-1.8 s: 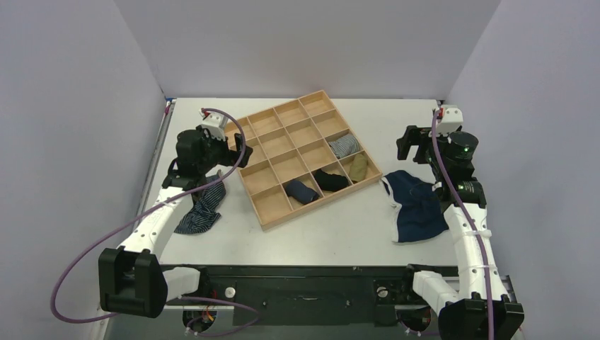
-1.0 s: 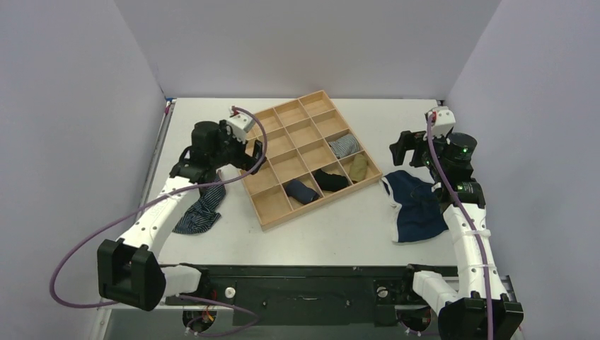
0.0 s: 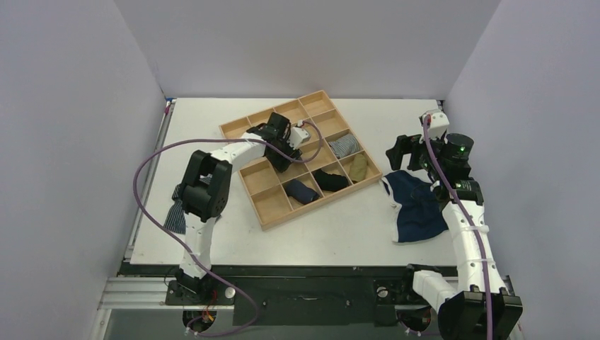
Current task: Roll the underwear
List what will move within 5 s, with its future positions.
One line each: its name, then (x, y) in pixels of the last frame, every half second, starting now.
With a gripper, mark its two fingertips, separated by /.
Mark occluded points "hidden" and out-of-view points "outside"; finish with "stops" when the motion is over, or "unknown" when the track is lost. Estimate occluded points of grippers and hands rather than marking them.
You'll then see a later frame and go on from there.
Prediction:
wooden compartment tray: (298, 156) (277, 161) (255, 164) (223, 160) (212, 153) stops
navy underwear with white trim: (417, 207) (417, 207) (417, 207) (417, 207) (417, 207) (417, 207) (417, 208) (407, 204) (345, 183) (330, 183) (328, 182)
dark striped underwear: (190, 207) (186, 214) (181, 223) (175, 233) stops
robot's left gripper: (277, 159)/(286, 169) (270, 168)/(271, 169) (240, 177)/(242, 177) (214, 174)/(216, 173) (212, 167)/(213, 167) (202, 162)/(219, 158) (194, 148)/(220, 149) (212, 156)/(237, 165) (217, 156)/(242, 165) (237, 156)/(259, 171) (240, 157)/(261, 172)
robot's right gripper: (388, 151)/(415, 145) (385, 154)/(411, 148) (384, 155)/(409, 150) (383, 156)/(408, 150) (387, 162)/(413, 156) (402, 196)/(425, 185) (399, 213)/(416, 201) (391, 209)/(393, 208) (337, 180)/(343, 171) (344, 196)/(355, 181) (337, 218)/(343, 201)

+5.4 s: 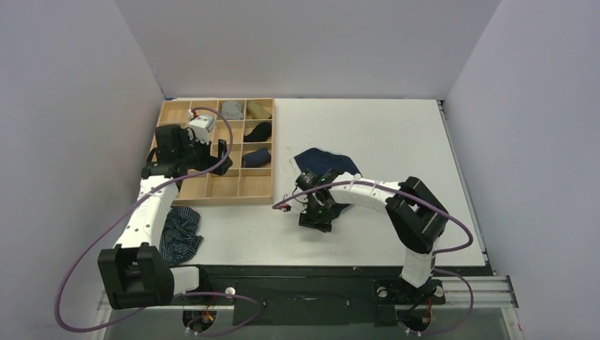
navy underwear with white trim: (327, 181) (330, 183) (330, 187) (328, 187) (329, 187) (341, 198) (353, 200) (354, 197) (354, 198) (344, 197) (336, 200)
robot's left gripper: (208, 154)/(232, 162) (212, 156)/(235, 164) (251, 160)/(267, 179) (285, 159)/(295, 184) (290, 159)/(298, 186) (286, 169)/(292, 197) (287, 167)/(295, 193) (305, 166)/(318, 179) (317, 180)/(324, 183) (312, 183)/(313, 184) (305, 194)/(306, 195)
robot's right gripper: (324, 229)/(326, 215) (324, 217)/(324, 215) (330, 174)/(331, 172) (335, 171)/(336, 169) (328, 165)/(328, 163) (354, 165)/(355, 164) (368, 163)/(370, 162) (368, 164)/(370, 163) (368, 165)/(370, 164) (371, 164)/(372, 164) (377, 197)/(378, 195)

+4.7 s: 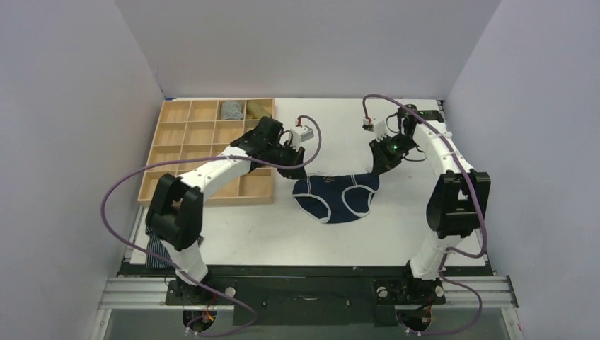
navy underwear with white trim: (336, 196) (336, 203) (336, 211) (337, 212) (337, 212) (337, 200) (336, 193) (337, 193) stops
robot's left gripper: (306, 178)/(307, 178) (301, 197)/(301, 198) (299, 172)/(317, 186) (289, 178)/(306, 195) (302, 193)/(314, 210) (305, 174)/(319, 188) (312, 154)/(327, 170) (325, 175)/(335, 199) (351, 202)/(356, 224) (336, 193)/(343, 214) (315, 168)/(326, 188)
robot's right gripper: (373, 175)/(375, 174) (377, 200)/(378, 198) (370, 175)/(379, 171) (366, 188)/(375, 181) (361, 194)/(369, 189) (368, 186)/(379, 182) (369, 196)/(379, 191) (373, 185)/(383, 182) (372, 190)/(382, 189) (370, 194)/(380, 193) (373, 196)/(375, 196)

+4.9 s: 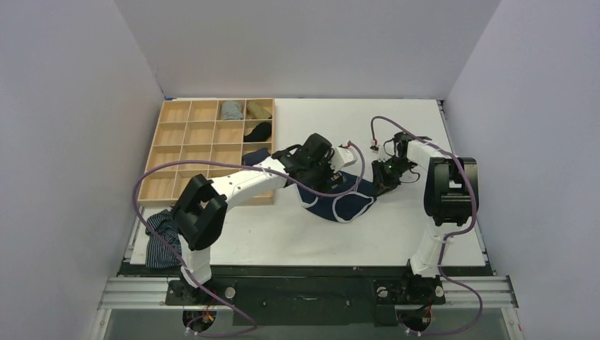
navy underwear with white trim: (337, 194) (367, 192) (367, 189) (354, 186) (342, 186) (332, 188) (322, 192) (311, 196) stops
robot's left gripper: (319, 170)/(330, 190) (301, 169)/(313, 188) (300, 171)/(312, 190) (289, 168)/(302, 187) (272, 171)/(286, 190) (266, 176)/(280, 195) (256, 172)/(271, 189) (241, 165)/(258, 181) (225, 167)/(244, 180) (224, 170)/(243, 184) (219, 172)/(237, 186)
robot's right gripper: (372, 196)/(375, 196) (403, 189)/(404, 189) (394, 173)/(396, 172) (352, 166)/(354, 165) (331, 177)/(332, 176) (324, 178)/(325, 176) (316, 177)/(317, 175) (308, 175)/(309, 174) (300, 184)/(301, 183) (294, 200)/(295, 198) (285, 202)/(288, 197)

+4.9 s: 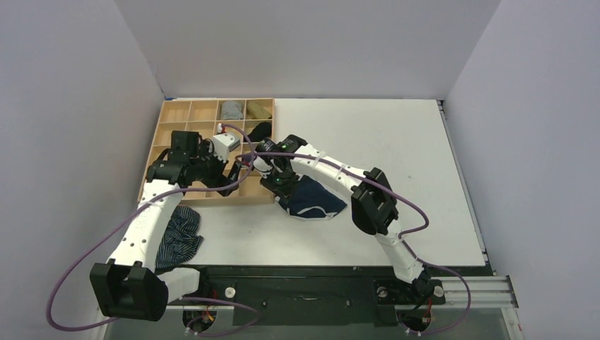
navy underwear with white trim: (310, 198) (311, 200) (311, 200) (313, 199) (327, 201) (344, 201) (349, 200) stops
robot's left gripper: (219, 172)/(238, 186) (240, 174)/(254, 194) (280, 184)/(286, 207) (282, 179)/(289, 202) (285, 184)/(290, 208) (308, 196)/(308, 221) (321, 196)/(318, 216) (323, 197)/(321, 208) (321, 201)/(320, 205) (321, 201)/(321, 202) (319, 198)/(318, 199)
robot's right gripper: (286, 202)/(289, 197) (309, 187)/(317, 180) (338, 206)/(346, 199) (343, 204)/(351, 196) (359, 204)/(366, 195) (378, 189)/(384, 180) (375, 192)/(382, 186) (373, 196)/(380, 190) stops

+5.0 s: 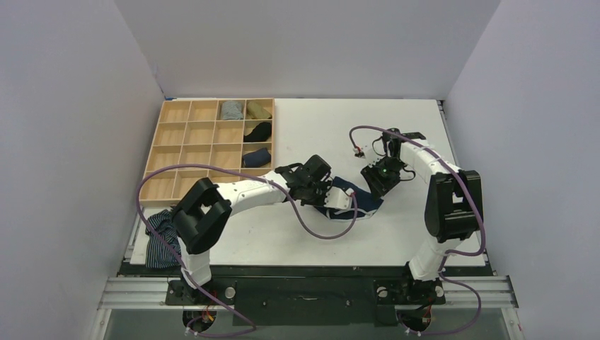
navy underwear with white trim: (349, 199) (344, 199) (341, 200) (339, 201) (337, 202) stops
robot's left gripper: (318, 198)/(318, 199) (312, 203)/(312, 204) (314, 200)/(314, 201) (309, 199)/(309, 201) (302, 204)/(300, 209) (297, 188)/(296, 215) (313, 179)/(324, 203) (312, 191)/(324, 215) (311, 199)/(321, 223) (311, 191)/(322, 215) (300, 167)/(320, 180)
robot's right gripper: (375, 200)/(381, 195) (375, 201)/(381, 196) (375, 202)/(382, 197) (375, 202)/(382, 197) (375, 204)/(381, 200) (371, 202)/(378, 197) (357, 194)/(364, 189) (355, 201)/(362, 197) (359, 201)/(366, 197) (355, 200)/(361, 195) (357, 204)/(363, 200)

